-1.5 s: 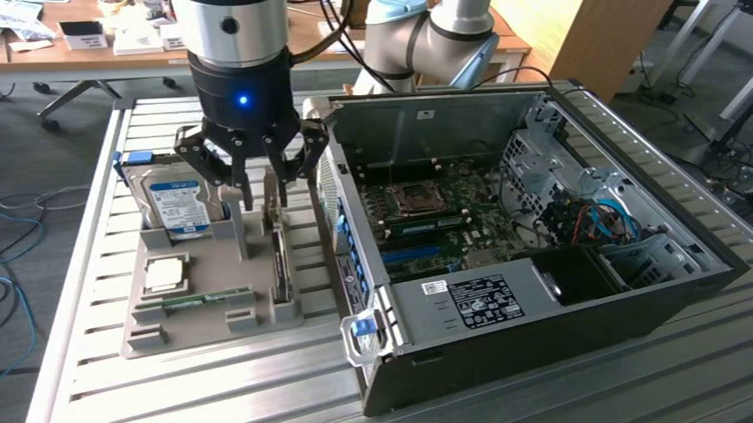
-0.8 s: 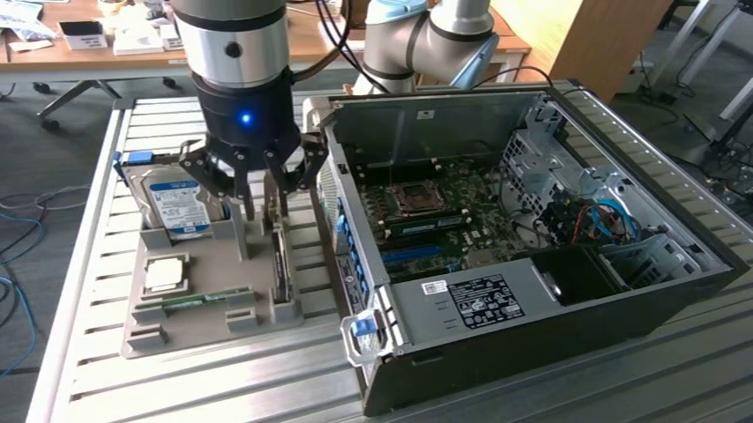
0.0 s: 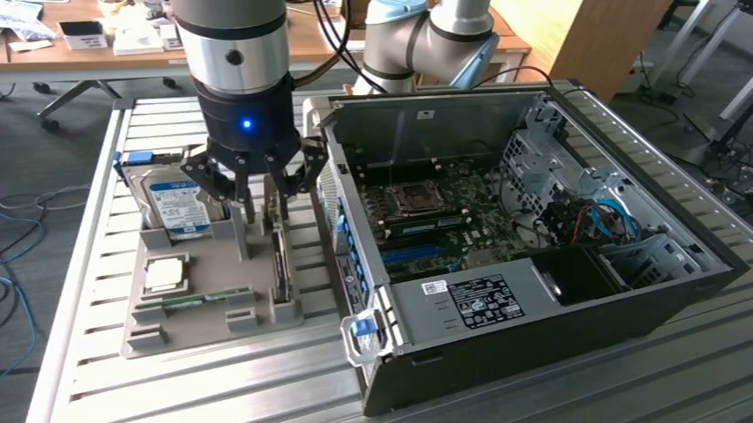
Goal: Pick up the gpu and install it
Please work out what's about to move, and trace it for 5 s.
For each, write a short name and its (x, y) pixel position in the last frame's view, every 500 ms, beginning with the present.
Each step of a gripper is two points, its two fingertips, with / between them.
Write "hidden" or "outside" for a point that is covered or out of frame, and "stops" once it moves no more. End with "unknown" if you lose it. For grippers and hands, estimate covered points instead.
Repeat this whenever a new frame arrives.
gripper: (284, 216)/(254, 219) (284, 217)/(254, 220) (285, 221)/(255, 224) (285, 223)/(255, 226) (285, 223)/(255, 226) (285, 223)/(255, 226) (285, 226)/(256, 229) (286, 230)/(256, 234) stops

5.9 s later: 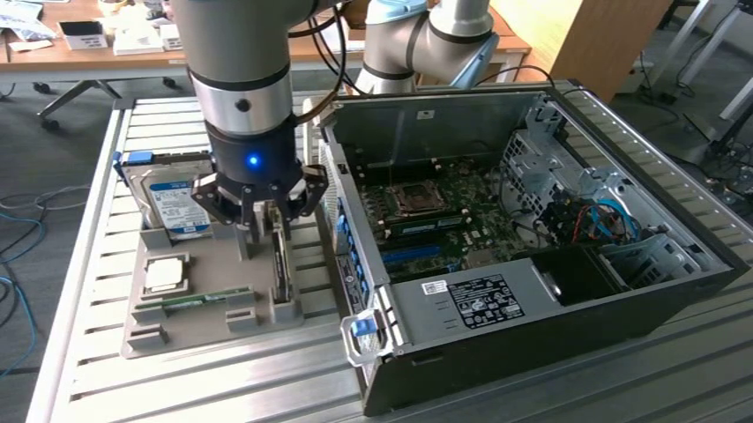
gripper: (287, 237)/(259, 240) (290, 238)/(261, 242) (292, 242)/(263, 245) (293, 244)/(266, 247) (294, 248)/(267, 251) (294, 251)/(267, 255) stops

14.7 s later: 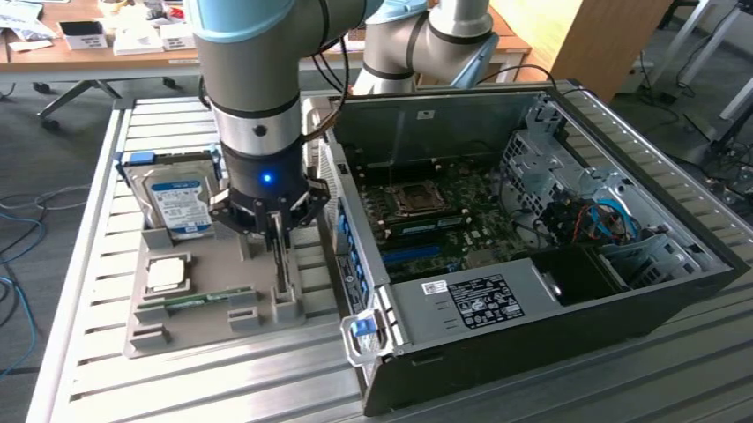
graphics card: (279, 235) (277, 229) (276, 223) (275, 217) (274, 211) (274, 204) (273, 198) (272, 191) (271, 186) (271, 183) (271, 179)
gripper: (285, 243)/(272, 246) (284, 236)/(271, 238) (284, 230)/(270, 232) (283, 223)/(269, 225) (282, 216)/(268, 218) (282, 210)/(267, 212) (281, 204)/(266, 206) (280, 197)/(265, 199) (280, 189)/(264, 191) stops

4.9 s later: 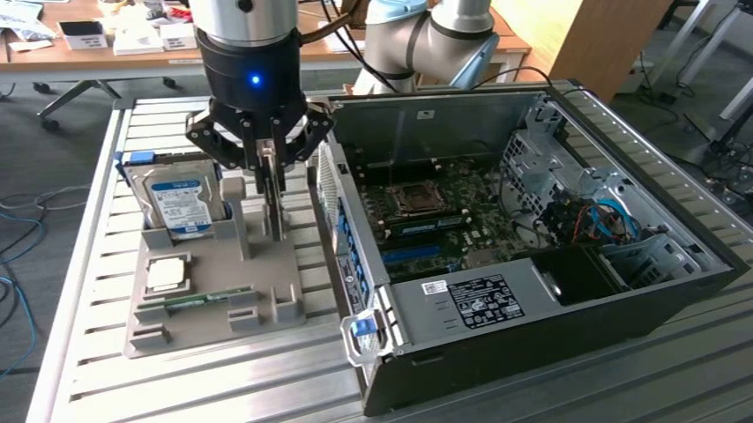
graphics card: (271, 180) (270, 176) (270, 173) (269, 168) (269, 162) (268, 156) (268, 151) (267, 145) (266, 139) (265, 133) (265, 130)
gripper: (279, 186)/(263, 188) (279, 186)/(263, 188) (279, 181)/(263, 183) (278, 172)/(261, 174) (277, 164)/(260, 166) (276, 157)/(259, 159) (276, 152)/(258, 154) (275, 146)/(257, 147) (274, 139)/(256, 140) (273, 132)/(255, 134) (273, 132)/(255, 133)

